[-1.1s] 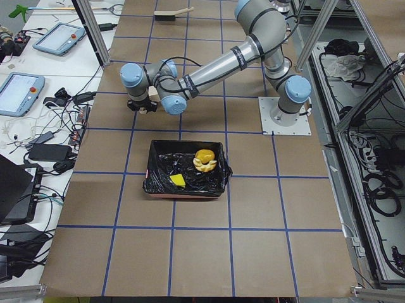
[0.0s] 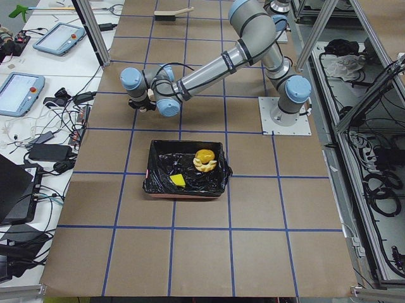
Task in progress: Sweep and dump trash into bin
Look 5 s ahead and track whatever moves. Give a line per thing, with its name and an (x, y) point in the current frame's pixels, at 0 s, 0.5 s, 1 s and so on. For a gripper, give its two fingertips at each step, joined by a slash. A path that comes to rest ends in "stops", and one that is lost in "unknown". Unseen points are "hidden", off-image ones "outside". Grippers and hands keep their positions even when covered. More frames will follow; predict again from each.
robot's left gripper: (146, 110)/(147, 110) (148, 112)/(150, 112) (149, 112)/(150, 112) (149, 112)/(151, 112) (145, 111)/(156, 111) (144, 106)/(158, 106) (147, 90)/(162, 84) (157, 67)/(169, 56) (174, 55)/(178, 43) (182, 52)/(183, 41) (185, 54)/(186, 42)

